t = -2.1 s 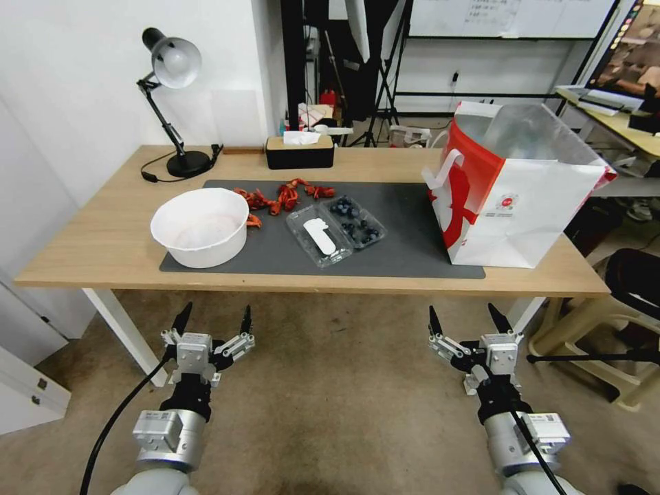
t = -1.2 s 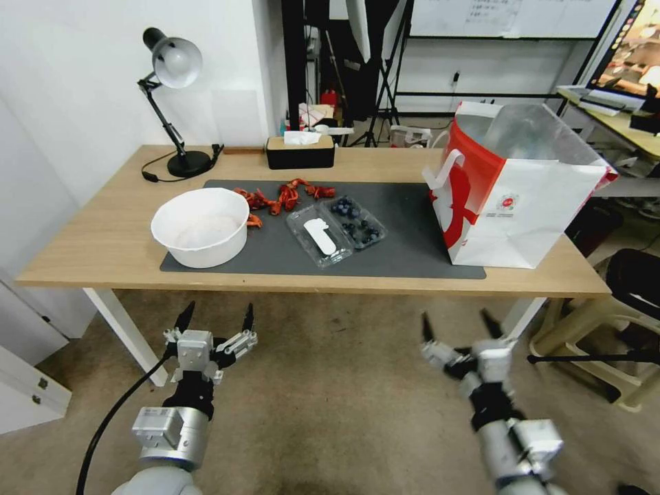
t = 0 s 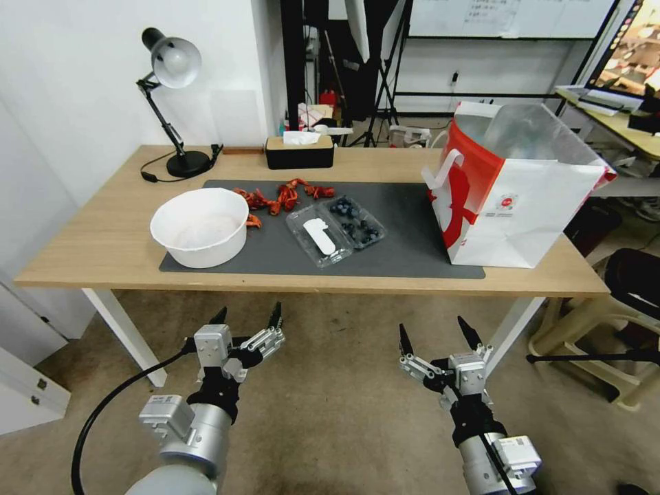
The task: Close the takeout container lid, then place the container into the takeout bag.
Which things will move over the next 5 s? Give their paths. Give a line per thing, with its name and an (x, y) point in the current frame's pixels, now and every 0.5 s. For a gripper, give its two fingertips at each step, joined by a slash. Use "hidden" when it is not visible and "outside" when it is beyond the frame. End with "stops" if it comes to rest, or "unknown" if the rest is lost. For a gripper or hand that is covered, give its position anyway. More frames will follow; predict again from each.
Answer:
robot's left gripper: (228, 309)/(279, 303) (243, 308)/(292, 307) (238, 308)/(286, 305) (236, 311)/(284, 308) stops
robot's right gripper: (457, 318)/(401, 326) (464, 301)/(411, 306) (435, 271)/(390, 280) (424, 233)/(385, 242) (409, 209)/(372, 217) (404, 214)/(368, 225) (403, 216)/(368, 227) (404, 221)/(369, 232) (403, 224)/(368, 236) (396, 228)/(361, 241) (391, 229)/(356, 242)

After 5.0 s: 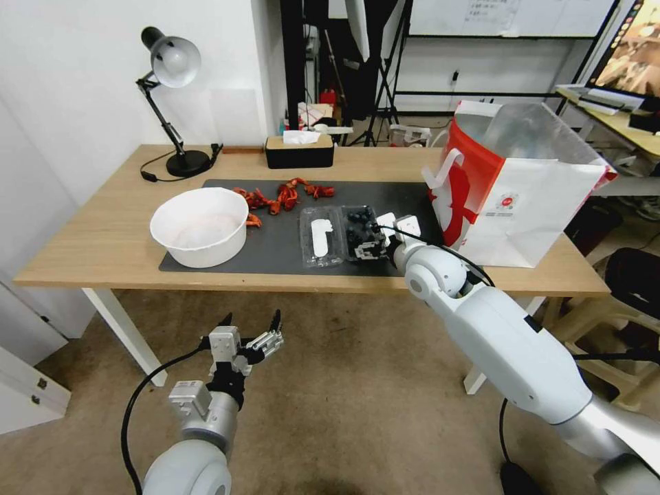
robot's left gripper: (233, 314)/(279, 310) (232, 314)/(278, 310) (232, 314)/(278, 309) (232, 313)/(279, 309) (235, 312)/(281, 308) (237, 309)/(282, 302) (274, 284)/(305, 266) (336, 266)/(362, 238) (336, 268)/(362, 242) (329, 268)/(355, 242) (327, 268)/(351, 241)
robot's right gripper: (391, 229)/(356, 242) (388, 229)/(353, 242) (396, 219)/(359, 230) (415, 207)/(374, 213) (464, 269)/(415, 276) (455, 298)/(406, 304) (455, 313)/(405, 316) (459, 319)/(408, 323) (459, 320)/(408, 324) (457, 321)/(406, 325) (455, 324)/(404, 328)

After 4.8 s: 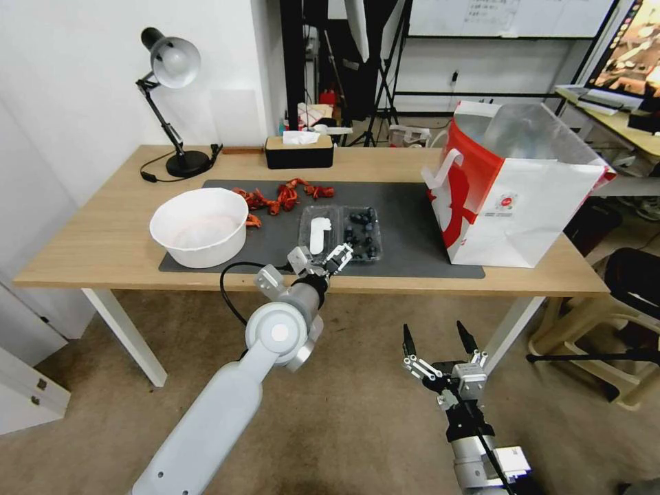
clear plastic blueberry container: (340, 234) (341, 232) (342, 229) (347, 228) (355, 228) (361, 228) stops
robot's left gripper: (328, 268)/(352, 242) (326, 265)/(348, 237) (326, 255)/(346, 227) (323, 240)/(352, 221) (354, 229)/(386, 218) (368, 239)/(397, 220) (365, 241)/(387, 230) (372, 236)/(377, 234) (368, 238)/(368, 238) (367, 241)/(367, 241) (364, 241)/(364, 241)
robot's right gripper: (456, 323)/(405, 326) (455, 326)/(404, 329) (452, 329)/(400, 332) (452, 330)/(400, 335) (451, 333)/(398, 338) (452, 334)/(398, 339) (479, 295)/(428, 295) (477, 265)/(453, 246) (448, 246)/(430, 221) (423, 230)/(402, 206) (400, 227)/(375, 207)

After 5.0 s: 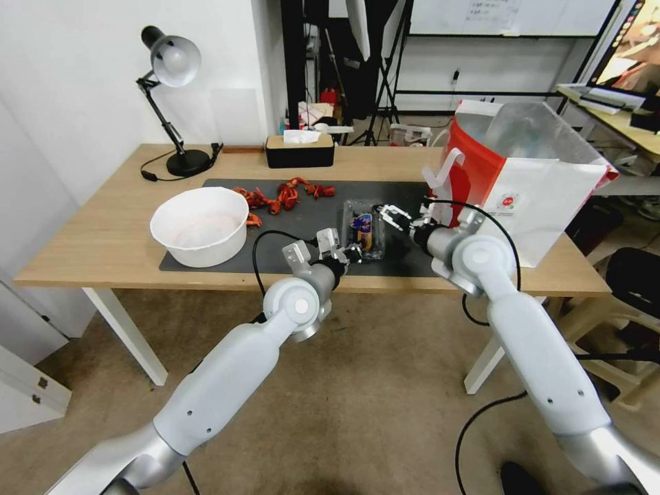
clear plastic blueberry container: (363, 230) (363, 230) (361, 229) (360, 229) (357, 231) (361, 232) (364, 229) (391, 189) (465, 119) (543, 84) (515, 136)
robot's left gripper: (364, 241)/(364, 241) (364, 240)/(364, 240) (363, 240)/(363, 240) (362, 238)/(362, 238) (359, 235)/(359, 235) (334, 233)/(334, 233) (267, 252)/(282, 252) (238, 278)/(277, 281) (223, 292)/(266, 293) stops
robot's right gripper: (400, 227)/(375, 207) (386, 235)/(358, 219) (379, 236)/(352, 219) (373, 237)/(349, 223) (366, 235)/(357, 230) (365, 232)/(365, 232) (368, 224)/(368, 224) (395, 198)/(395, 197) (456, 101)/(456, 101) (572, 76)/(572, 76) (536, 139)/(527, 126)

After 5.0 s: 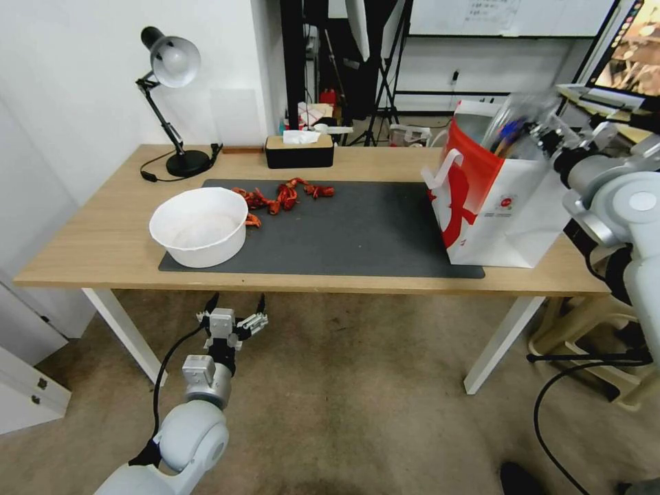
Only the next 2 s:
robot's right gripper: (536, 139)/(527, 126) (538, 144)/(513, 117) (529, 103)/(482, 99) (511, 188)/(460, 197) (509, 289)/(457, 287)

